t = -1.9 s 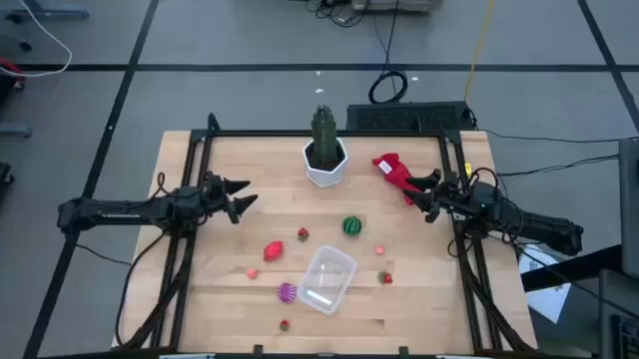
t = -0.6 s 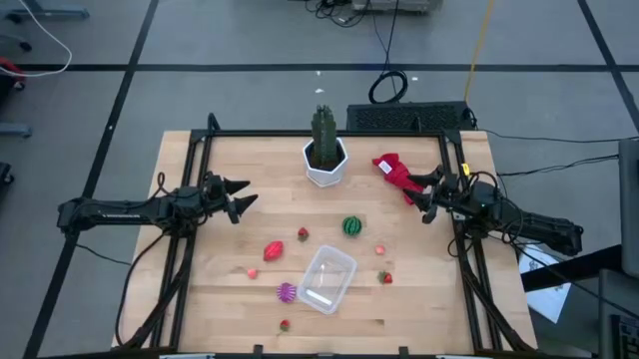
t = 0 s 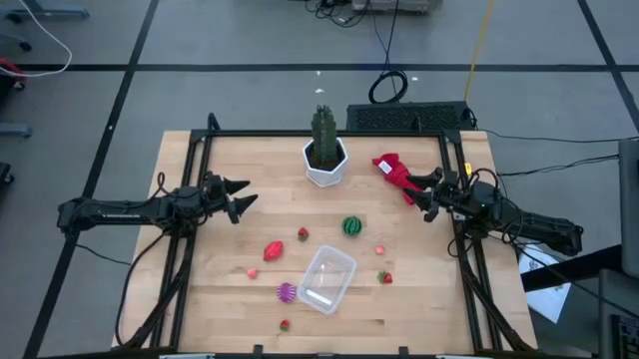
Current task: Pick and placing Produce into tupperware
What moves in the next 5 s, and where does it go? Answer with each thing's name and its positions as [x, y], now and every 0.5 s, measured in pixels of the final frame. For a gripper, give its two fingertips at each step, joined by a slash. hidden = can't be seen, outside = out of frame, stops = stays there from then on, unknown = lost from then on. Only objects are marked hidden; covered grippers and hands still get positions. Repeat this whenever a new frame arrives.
robot's left gripper: [251, 183]/[258, 196] [256, 192]/[259, 204] [245, 184]/[243, 205] [236, 195]/[246, 214] [236, 187]/[248, 205] [235, 182]/[248, 201] stops
robot's right gripper: [401, 190]/[403, 180] [417, 200]/[411, 188] [411, 219]/[405, 203] [372, 227]/[372, 211] [372, 226]/[373, 211] [368, 224]/[367, 207] [372, 231]/[373, 204] [370, 229]/[372, 205] [360, 231]/[358, 207] [370, 230]/[357, 209] [361, 234]/[346, 215]

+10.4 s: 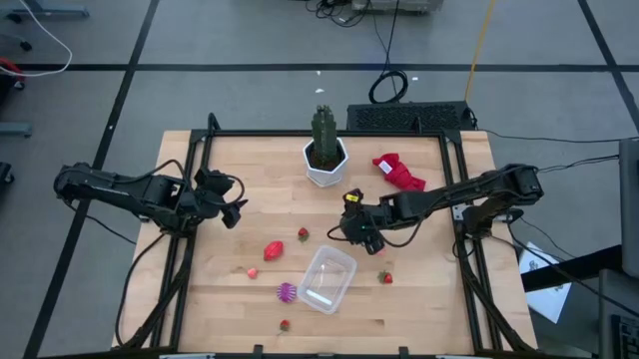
green toy watermelon: [346, 222] [332, 243] hidden hidden hidden hidden hidden hidden hidden [331, 284] [332, 285]
robot's right gripper: [349, 233]/[342, 215] [333, 254]/[327, 234] [323, 278]/[318, 258] [327, 286]/[324, 265] [329, 276]/[327, 256] [331, 281]/[329, 261] [330, 284]/[328, 264] [329, 284]/[327, 264] [330, 287]/[327, 264] [333, 292]/[325, 268] [371, 255]/[367, 231]

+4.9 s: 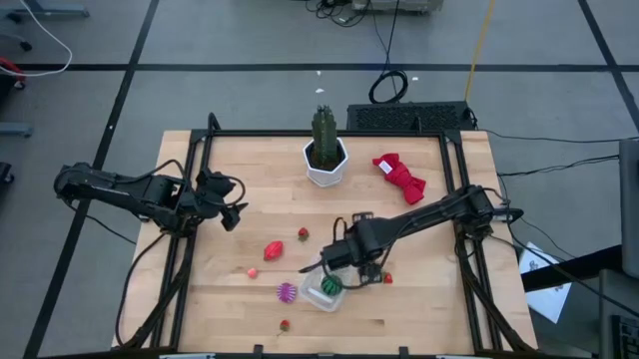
robot's right gripper: [369, 260]/[366, 235] [375, 242]/[375, 218] [396, 242]/[402, 220] [384, 248]/[390, 226] [385, 251]/[390, 230] [384, 252]/[386, 229] [376, 252]/[382, 231] stops

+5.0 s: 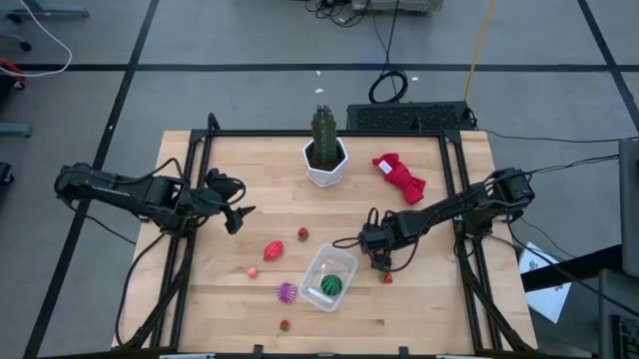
robot's right gripper: [377, 255]/[383, 235] [378, 253]/[384, 238] [380, 251]/[384, 242] [383, 247]/[385, 241] [358, 247]/[359, 241] [334, 269]/[334, 262] [327, 274]/[327, 267] stops

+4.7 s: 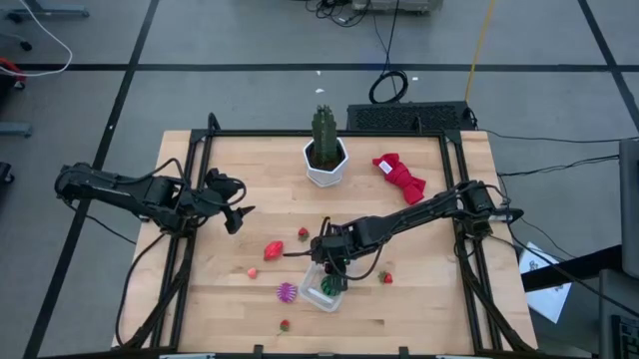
robot's left gripper: [246, 187]/[255, 207] [246, 187]/[255, 207] [246, 187]/[255, 207] [246, 187]/[255, 207] [246, 187]/[255, 207] [246, 187]/[255, 207] [246, 187]/[255, 207] [247, 188]/[256, 209] [281, 210]/[287, 233] [266, 224]/[275, 243] [274, 226]/[282, 245]
robot's right gripper: [325, 269]/[326, 262] [326, 270]/[326, 263] [326, 272]/[326, 265] [326, 273]/[326, 266] [326, 274]/[326, 267] [325, 280]/[325, 272] [323, 283]/[322, 270] [335, 287]/[331, 272] [354, 275]/[350, 259] [360, 271]/[357, 255] [360, 271]/[356, 256]

